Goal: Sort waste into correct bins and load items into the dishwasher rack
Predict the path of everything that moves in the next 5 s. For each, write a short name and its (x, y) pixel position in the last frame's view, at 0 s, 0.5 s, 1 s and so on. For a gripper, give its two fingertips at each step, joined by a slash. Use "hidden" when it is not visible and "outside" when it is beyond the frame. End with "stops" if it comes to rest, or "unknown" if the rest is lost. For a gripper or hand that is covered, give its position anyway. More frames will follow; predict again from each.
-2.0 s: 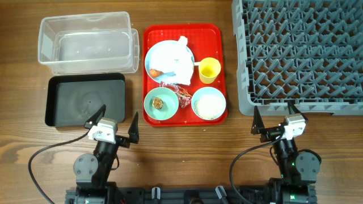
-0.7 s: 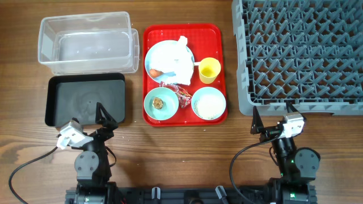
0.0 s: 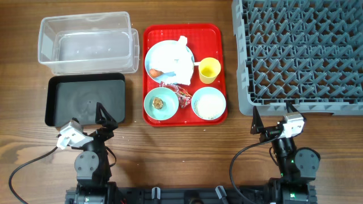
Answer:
green bowl: (161, 104) (161, 104) (161, 104) (161, 104) (161, 104) (161, 104) (160, 99) (125, 88) (93, 84) (95, 75) (113, 81)
brown food scrap: (158, 103) (158, 103) (158, 103) (158, 103) (158, 103) hidden hidden hidden (87, 95) hidden (100, 93)
robot's left gripper: (76, 118)/(99, 104) (76, 118)/(99, 104) (76, 107)/(101, 98) (71, 76)/(104, 66) (116, 88)/(142, 81) (171, 105)/(182, 109) (176, 104)/(176, 104) (126, 79)/(126, 79) (90, 78)/(90, 78) (85, 65)/(85, 65) (107, 62)/(107, 62)
robot's right gripper: (255, 107)/(285, 102) (255, 107)/(285, 102) (253, 105)/(286, 94) (257, 63)/(289, 45) (245, 52)/(267, 49) (253, 62)/(276, 64) (255, 64)/(275, 65) (256, 64)/(276, 65) (257, 64)/(277, 65) stops

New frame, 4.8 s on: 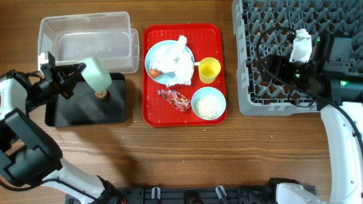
green bowl: (95, 74) (139, 90) (158, 105) stops
light blue bowl: (208, 103) (208, 103) (208, 103) (208, 103) (208, 103) (207, 100) (173, 98) (117, 96) (95, 87) (85, 82) (89, 80)
white rice: (207, 107) (207, 107) (207, 107) (207, 107) (207, 107) hidden hidden (103, 98) (89, 102) (79, 104) (81, 103)
robot's left gripper: (85, 65)/(85, 65) (165, 89)/(165, 89) (164, 101)/(177, 104) (190, 94)/(205, 101) (218, 107)/(228, 116) (221, 113)/(221, 113) (198, 83)/(198, 83) (124, 80)/(125, 80) (86, 78)/(86, 78) (80, 75)/(80, 75) (72, 74)/(72, 74)

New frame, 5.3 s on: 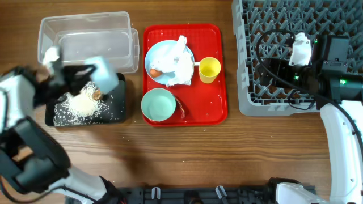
light blue bowl: (102, 74) hidden (209, 93) (209, 94) (209, 95) (209, 95) (209, 96) (209, 101) stops
yellow cup: (209, 70) (209, 70) (209, 66) (209, 66) (210, 67) (210, 67) (211, 68) (213, 69) (180, 31) (198, 42) (201, 44)
white plastic spoon: (181, 65) (181, 65) (181, 65) (181, 65) hidden hidden hidden hidden (197, 60) stops
robot's left gripper: (93, 68)/(93, 68) (221, 97)/(221, 97) (214, 100)/(220, 107) (164, 47)/(193, 54) (199, 54)/(217, 61) (201, 59)/(216, 65) (199, 53)/(211, 58) (206, 65)/(206, 65) (170, 32)/(170, 32) (196, 44)/(196, 44) (196, 44)/(196, 44)
robot's right gripper: (256, 69)/(280, 72) (256, 69)/(280, 72) (256, 68)/(280, 71) (239, 52)/(262, 52) (239, 66)/(265, 69) (240, 66)/(266, 69) (240, 66)/(266, 69) (240, 66)/(266, 69) (214, 50)/(232, 41) (207, 51)/(210, 36) (200, 51)/(203, 42)

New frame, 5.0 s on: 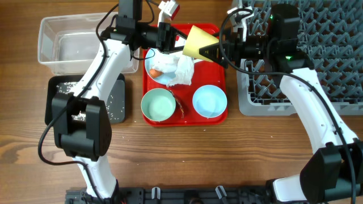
yellow cup: (201, 44) (218, 45) (255, 60) (278, 88) (265, 91) (263, 91) (263, 91) (263, 91) hidden hidden hidden
robot's left gripper: (196, 45)/(196, 45) (196, 45)/(196, 44) (186, 40)/(189, 38) (170, 56)/(176, 53) (163, 60)/(171, 57) (157, 49)/(166, 48) (152, 68)/(163, 68) (158, 67)/(172, 69) (145, 63)/(162, 63) (139, 62)/(165, 62) (140, 62)/(165, 62)
robot's right gripper: (200, 52)/(203, 41) (210, 49)/(212, 42) (252, 67)/(263, 72) (273, 82)/(292, 86) (255, 87)/(283, 92) (249, 57)/(278, 62) (215, 78)/(242, 76) (211, 95)/(228, 95) (219, 99)/(228, 99) (221, 97)/(223, 97) (218, 96)/(225, 96)

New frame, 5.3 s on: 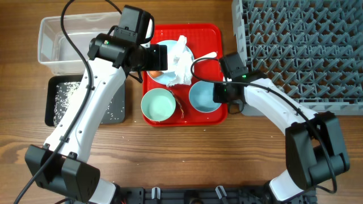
light blue bowl: (205, 96) (218, 63) hidden hidden (268, 27) stops
white plastic spoon: (197, 60) (197, 60) (197, 60) (197, 60) (197, 60) (197, 60) (197, 60) (197, 60) (197, 60) (197, 59) (197, 51)
robot's left gripper: (141, 60)/(165, 60) (138, 60)/(168, 60) (137, 60)/(167, 60) (137, 60)/(167, 60) (137, 60)/(167, 60) (137, 60)/(167, 60) (138, 60)/(167, 60) (112, 57)/(140, 48) (164, 74)/(186, 81) (182, 81)/(187, 83) (187, 74)/(187, 74)
robot's right gripper: (217, 96)/(226, 97) (239, 63)/(240, 63) (296, 1)/(296, 1) (275, 21)/(276, 21) (258, 24)/(281, 15) (249, 27)/(279, 20) (195, 72)/(219, 65) (182, 112)/(196, 106) (245, 70)/(264, 75) stops

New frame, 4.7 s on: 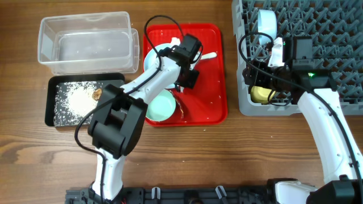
white plastic spoon: (197, 58) (197, 46) stops
small crumpled white napkin: (181, 74) hidden hidden hidden (97, 50) stops
large crumpled white napkin: (168, 58) (163, 50) (163, 53) (163, 53) (163, 53) (164, 53) (164, 54) (163, 51) (148, 49) (123, 49) (98, 48)
robot's left gripper: (186, 81)/(186, 81) (184, 69)/(188, 70) (180, 57)/(180, 57) (118, 28)/(118, 28) (112, 42)/(138, 39) (160, 52)/(174, 56) (162, 44)/(169, 46) (162, 54)/(167, 56) (163, 42)/(163, 42) (87, 35)/(109, 33) (140, 31)/(166, 40)

